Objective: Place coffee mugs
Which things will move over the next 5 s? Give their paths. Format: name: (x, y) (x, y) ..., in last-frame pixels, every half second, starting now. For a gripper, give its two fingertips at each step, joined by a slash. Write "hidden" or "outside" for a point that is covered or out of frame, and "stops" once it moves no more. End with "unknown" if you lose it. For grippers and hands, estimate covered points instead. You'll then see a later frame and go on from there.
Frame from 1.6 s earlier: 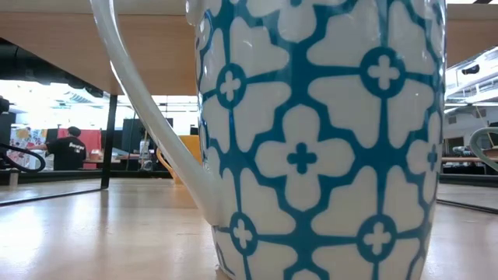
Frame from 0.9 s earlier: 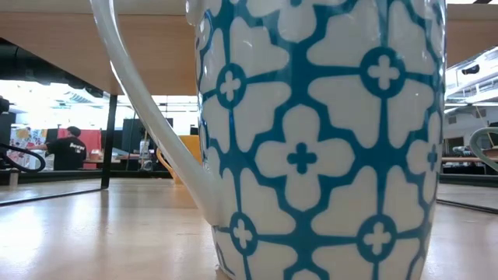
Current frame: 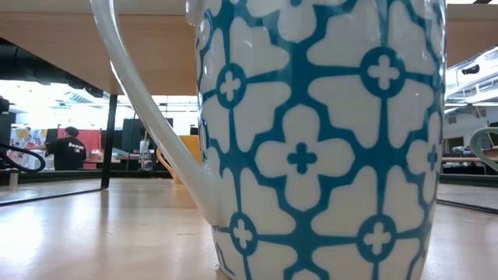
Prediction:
left gripper: outside outside outside outside outside outside outside (191, 121)/(218, 117) (189, 141)/(216, 138) (188, 151)/(212, 149) (192, 152)/(202, 151)

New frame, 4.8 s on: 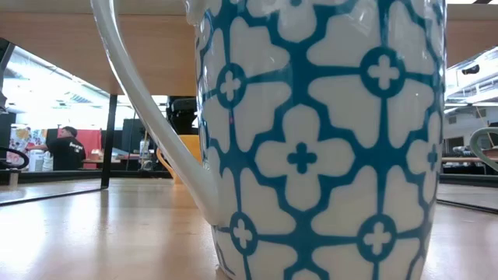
yellow mug: (189, 159) (188, 158) (192, 117) hidden hidden hidden hidden hidden hidden hidden hidden
left gripper: (191, 152)/(204, 151) (193, 152)/(199, 151) (197, 111)/(203, 110) outside outside outside outside outside outside outside outside

